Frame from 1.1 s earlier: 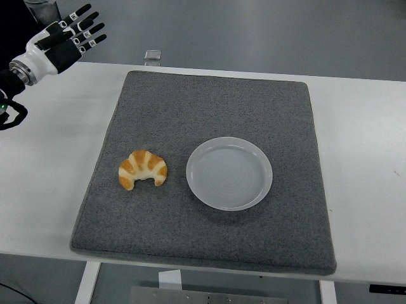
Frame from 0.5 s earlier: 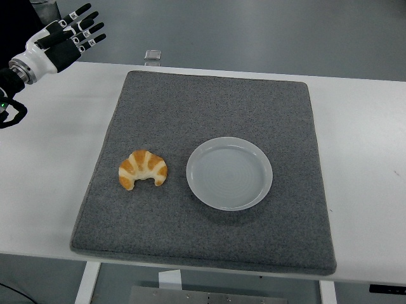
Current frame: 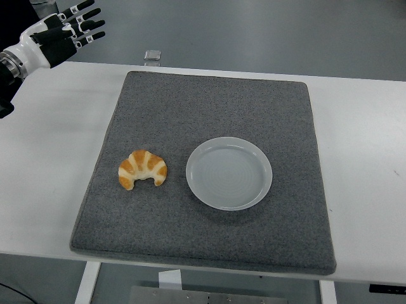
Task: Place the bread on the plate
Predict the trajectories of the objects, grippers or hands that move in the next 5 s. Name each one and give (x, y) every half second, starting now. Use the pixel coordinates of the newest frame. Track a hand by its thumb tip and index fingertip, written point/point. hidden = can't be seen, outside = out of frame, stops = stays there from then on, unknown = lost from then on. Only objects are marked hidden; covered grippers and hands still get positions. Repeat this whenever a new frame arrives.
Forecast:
croissant bread: (143, 168) (143, 168) (143, 168) (143, 168) (143, 168) (143, 168) (143, 168) (143, 168) (143, 169) (143, 167) (140, 153)
white and black robot hand: (96, 25)/(94, 1) (81, 34)/(87, 0) (74, 69)/(89, 19) (94, 114)/(116, 59) (123, 150)/(142, 98) (141, 167)/(161, 117) (143, 175)/(167, 127) (144, 179)/(171, 134) (146, 182)/(172, 139) (148, 179)/(171, 147) (150, 162)/(165, 149)

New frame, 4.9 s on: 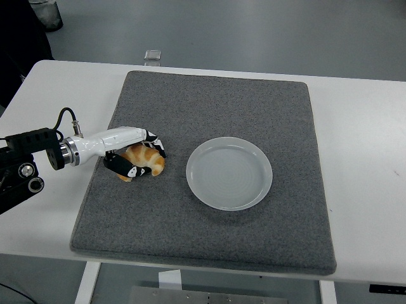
croissant bread: (141, 161) (138, 124) (150, 68) (211, 79) (220, 129) (221, 158) (224, 166) stops
white and black robot hand: (150, 170)/(165, 156) (148, 135)/(164, 122) (162, 81)/(180, 68) (221, 95)/(244, 84) (228, 140)/(249, 134) (228, 168)/(246, 163) (230, 178)/(250, 169) (226, 186)/(264, 160) (219, 158)/(256, 113) (194, 104)/(212, 49) (154, 47)/(152, 3)

